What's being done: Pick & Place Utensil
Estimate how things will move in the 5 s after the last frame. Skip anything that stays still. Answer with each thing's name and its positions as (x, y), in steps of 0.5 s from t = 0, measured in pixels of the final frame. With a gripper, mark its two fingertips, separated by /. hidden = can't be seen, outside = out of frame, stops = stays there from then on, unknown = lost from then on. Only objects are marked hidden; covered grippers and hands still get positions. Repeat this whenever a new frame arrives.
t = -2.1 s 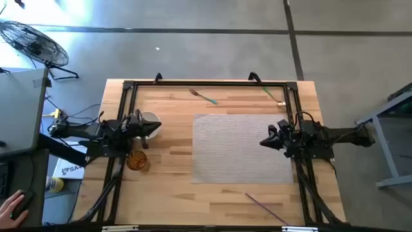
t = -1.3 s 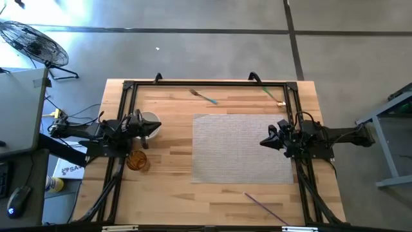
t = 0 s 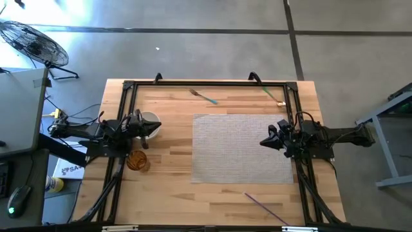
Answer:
robot's left gripper: (161, 123)/(161, 123) (162, 128)/(162, 128) (169, 131)/(169, 133) (172, 131)/(171, 134) (166, 122)/(169, 129) (159, 124)/(166, 131) (151, 127)/(159, 133) (153, 129)/(161, 134) (156, 130)/(160, 133) stops

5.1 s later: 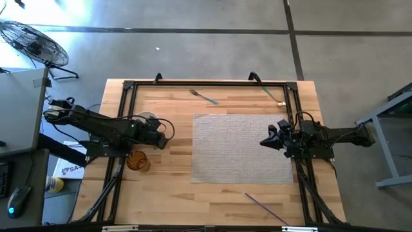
white bowl: (146, 126) (153, 125) (159, 124) (187, 125) (227, 142) (236, 144) (238, 141) (239, 141) (241, 142) stops
robot's left gripper: (158, 131)/(158, 131) (160, 131)/(160, 132) (169, 133)/(169, 133) (193, 139)/(193, 139) (221, 156)/(221, 156) (228, 154)/(228, 155) (230, 153)/(230, 154) (231, 153)/(231, 154) (233, 153)/(233, 154) stops

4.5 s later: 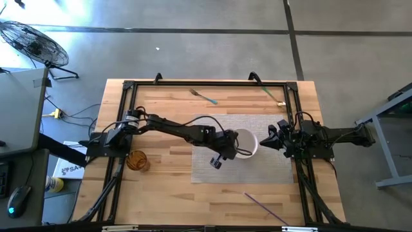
amber glass cup: (138, 161) (138, 161) (138, 161) (138, 161) (138, 161) (138, 161) (138, 161) (138, 161) (141, 161) (150, 159) (153, 159)
robot's left gripper: (235, 151)/(233, 155) (234, 150)/(232, 156) (212, 150)/(210, 155) (180, 166)/(177, 172) (144, 182)/(142, 189) (130, 184)/(130, 191) (121, 176)/(124, 181) (121, 172)/(126, 178) (126, 163)/(134, 174) (141, 156)/(148, 170) (142, 160)/(150, 173)

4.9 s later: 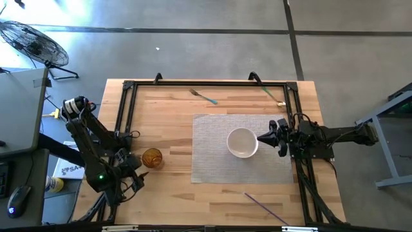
amber glass cup: (153, 159) (156, 159) (160, 160) (162, 155) (166, 157) (167, 156) (168, 156) (169, 157) (171, 159) (172, 159) (175, 159)
robot's left gripper: (142, 158)/(149, 172) (149, 158)/(155, 171) (156, 157)/(162, 170) (160, 154)/(168, 167) (164, 155)/(173, 167) (164, 154)/(173, 166) (165, 153)/(173, 167) (167, 153)/(176, 167) (170, 153)/(179, 167) (175, 151)/(184, 164) (178, 153)/(186, 164)

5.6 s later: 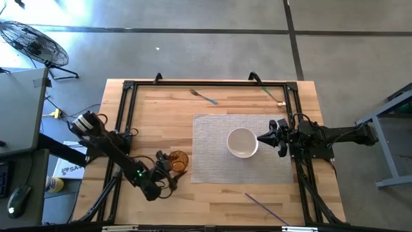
amber glass cup: (178, 161) (178, 165) (182, 158) (184, 156) (185, 160) (185, 162) stops
robot's left gripper: (181, 157)/(187, 171) (181, 161)/(185, 176) (185, 155)/(190, 169) (188, 153)/(193, 168) (189, 157)/(192, 173) (189, 158)/(192, 174) (190, 158)/(193, 174) stops
robot's right gripper: (257, 139)/(257, 139) (257, 134)/(257, 134) (257, 133)/(257, 133) (240, 154)/(240, 153) (218, 170)/(217, 166) (207, 172)/(204, 158) (205, 167)/(202, 147) (192, 174)/(190, 155) (186, 175)/(185, 156) stops

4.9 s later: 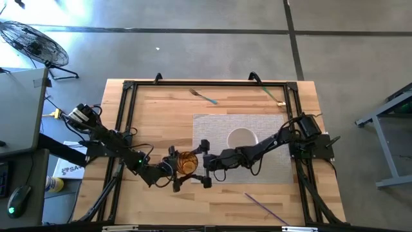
amber glass cup: (187, 163) (187, 163) (189, 162) (189, 162) (196, 151) (225, 129) (261, 107) (270, 108) stops
robot's left gripper: (194, 157)/(197, 173) (191, 158)/(195, 174) (191, 158)/(195, 174) (190, 157)/(194, 176) (183, 158)/(186, 176) stops
robot's right gripper: (185, 175)/(185, 154) (186, 175)/(186, 155) (185, 175)/(185, 155) (185, 174)/(185, 155) (193, 163)/(196, 144) (219, 132)/(229, 116) (252, 113)/(266, 103) (265, 111)/(280, 106) (267, 109)/(282, 105) (266, 111)/(281, 109) (264, 113)/(280, 111)

